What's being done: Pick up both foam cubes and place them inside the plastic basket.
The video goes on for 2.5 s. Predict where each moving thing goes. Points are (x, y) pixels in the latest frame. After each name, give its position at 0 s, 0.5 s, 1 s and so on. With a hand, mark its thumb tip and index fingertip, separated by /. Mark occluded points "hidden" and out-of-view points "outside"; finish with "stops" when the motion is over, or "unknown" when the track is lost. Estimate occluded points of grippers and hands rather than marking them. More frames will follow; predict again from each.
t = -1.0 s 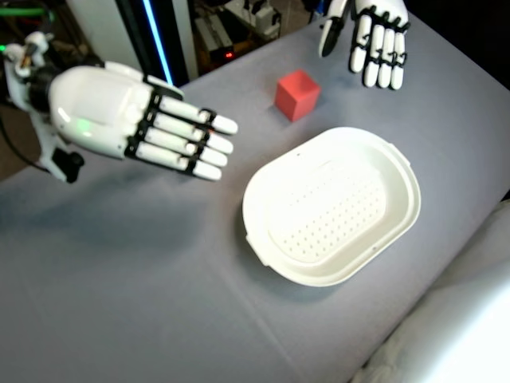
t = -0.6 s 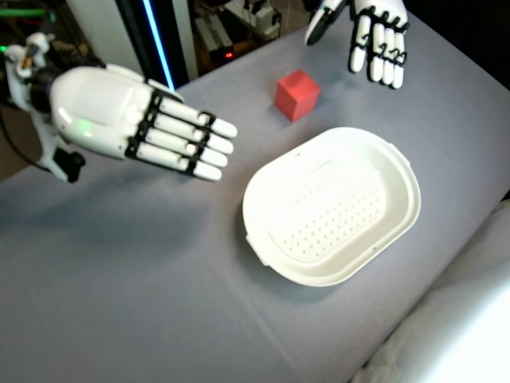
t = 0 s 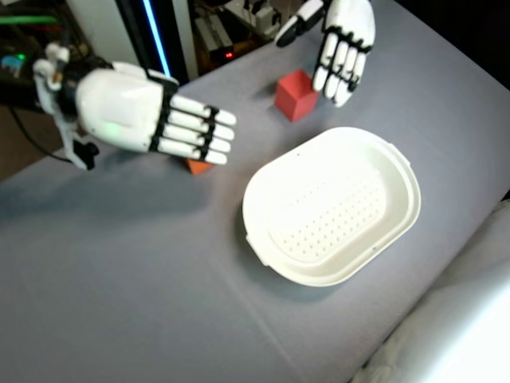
red foam cube: (297, 95) (297, 95) (316, 83) (362, 116) (355, 148) (339, 166)
orange foam cube: (199, 146) (200, 144) (218, 137) (280, 164) (314, 192) (347, 215)
left robot hand: (180, 97)/(234, 120) (182, 128)/(237, 144) (204, 122)/(253, 136) (267, 147)/(316, 161) (276, 138)/(338, 178) (275, 120)/(343, 152)
right robot hand: (278, 45)/(317, 89) (280, 77)/(299, 117) (305, 62)/(312, 101) (343, 97)/(371, 137) (342, 118)/(397, 153) (340, 104)/(407, 134)

